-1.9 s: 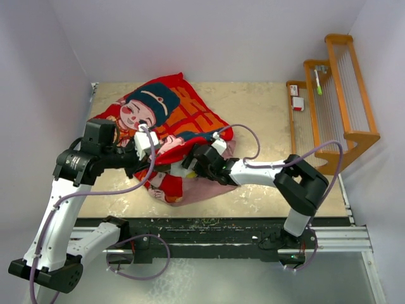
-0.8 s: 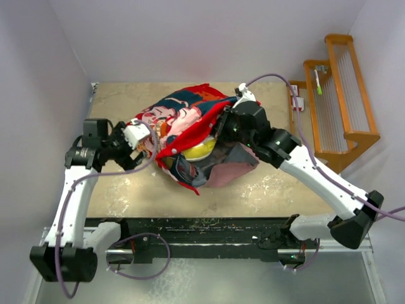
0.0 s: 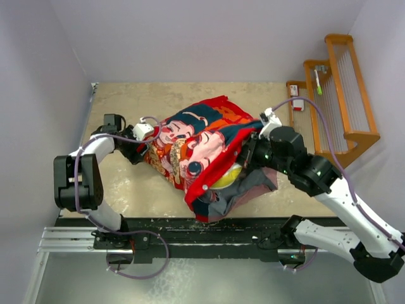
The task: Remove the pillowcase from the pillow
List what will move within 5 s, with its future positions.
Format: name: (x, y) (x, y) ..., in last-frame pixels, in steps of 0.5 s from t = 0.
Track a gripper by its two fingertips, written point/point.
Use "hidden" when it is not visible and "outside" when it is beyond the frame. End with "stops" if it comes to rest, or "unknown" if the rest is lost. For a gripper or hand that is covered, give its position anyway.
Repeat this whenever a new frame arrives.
red patterned pillowcase: (209, 156) (212, 163) (212, 164) (210, 164) (194, 163) (202, 174) (176, 146) (153, 142) (156, 142) (163, 145) (166, 151)
white pillow with yellow band: (206, 151) (208, 158) (209, 159) (208, 159) (199, 160) (197, 167) (170, 139) (147, 131) (150, 134) (156, 141) (161, 148)
robot's left gripper: (133, 147)/(143, 160) (140, 143)/(148, 159) (143, 140)/(147, 157) (142, 149)/(142, 149) (97, 149)/(97, 149) (122, 95)/(135, 116) (171, 121)/(174, 150) (149, 134)/(157, 155) (151, 143)/(154, 151) (150, 152)/(150, 152) (137, 135)/(138, 136)
robot's right gripper: (231, 155)/(231, 155) (240, 177)/(241, 177) (239, 174)/(239, 174) (239, 171)/(240, 171) (239, 166)/(239, 166) (226, 161)/(227, 161) (187, 132)/(188, 132) (157, 133)/(157, 133) (169, 139)/(170, 139) (176, 146)/(176, 146) (187, 155)/(188, 155)

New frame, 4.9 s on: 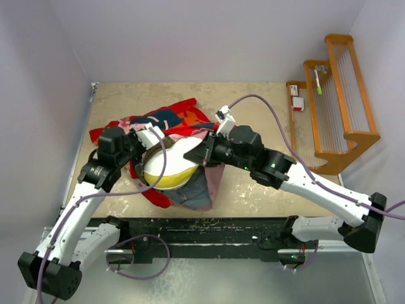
red patterned pillowcase: (166, 150) (165, 154) (152, 149) (142, 146) (153, 146) (151, 147) (151, 146) (155, 158) (156, 169) (152, 176) (151, 182)
white pillow with yellow band: (161, 149) (160, 146) (147, 138) (138, 136) (148, 137) (146, 138) (150, 139) (158, 139) (162, 137) (169, 148) (175, 160)
robot's left gripper: (140, 137)/(140, 137) (119, 97)/(141, 122) (142, 129)/(151, 160) (134, 134)/(142, 155) (138, 139)/(138, 139) (135, 137)/(135, 138) (134, 139)/(134, 139) (130, 134)/(130, 134) (118, 106)/(119, 107) (136, 118)/(137, 119) (152, 131)/(152, 131)
robot's right gripper: (186, 155)/(186, 155) (184, 142)/(185, 142) (160, 128)/(161, 128) (140, 131)/(140, 131) (176, 129)/(189, 131) (190, 141)/(205, 143) (203, 146)/(203, 146) (227, 150)/(227, 150) (222, 156)/(222, 156) (234, 90)/(257, 92) (176, 147)/(192, 128)

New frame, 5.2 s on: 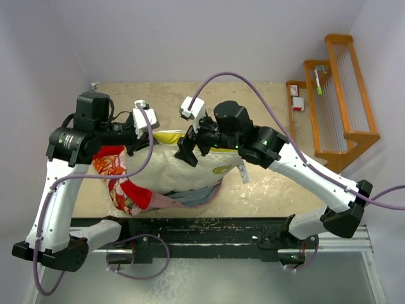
red patterned pillowcase: (151, 184) (151, 182) (177, 161) (178, 159) (181, 152) (176, 142) (152, 149) (143, 156) (149, 155) (158, 149) (154, 147)
white pillow with yellow band: (177, 165) (175, 165) (206, 139) (213, 139) (223, 128) (229, 114) (226, 106) (251, 90) (266, 88) (213, 117) (208, 128)
robot's left gripper: (158, 140)/(159, 140) (153, 123)/(162, 150) (120, 141)/(131, 160) (133, 151)/(138, 171) (142, 154)/(144, 159) (122, 142)/(122, 142) (98, 145)/(98, 145) (72, 150)/(72, 150) (115, 103)/(115, 103) (118, 105)/(135, 118) (110, 131)/(129, 140)
robot's right gripper: (175, 155)/(187, 132) (181, 149)/(182, 149) (225, 126)/(226, 126) (230, 126)/(230, 125) (238, 116)/(239, 116) (258, 91)/(259, 91) (280, 85)/(281, 85) (319, 68)/(320, 68) (281, 69)/(281, 69) (212, 113)/(213, 113) (194, 153)/(215, 149)

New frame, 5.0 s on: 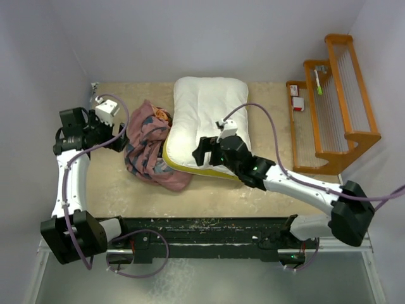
robot's left gripper: (110, 131)/(129, 140) (118, 147)/(136, 151) (122, 154)/(141, 158) (125, 159)/(144, 166) (123, 161)/(142, 166) stops
robot's right gripper: (193, 153)/(214, 149) (256, 150)/(276, 164) (284, 163)/(305, 177) (283, 165)/(304, 178) (300, 150)/(315, 170) (284, 138)/(301, 158) (303, 91)/(309, 118) (313, 54)/(310, 85) (323, 31)/(310, 64) (311, 54)/(302, 85) (260, 119)/(275, 139)

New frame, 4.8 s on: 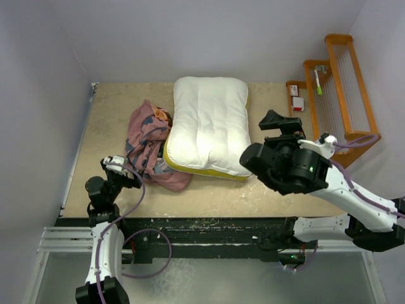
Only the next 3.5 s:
robot's right gripper: (272, 111)/(283, 133) (248, 131)/(273, 143) (232, 141)/(262, 144) (222, 161)/(246, 167) (222, 132)/(247, 128) (267, 138)/(291, 138) (285, 149)/(308, 155) (287, 154)/(309, 162)

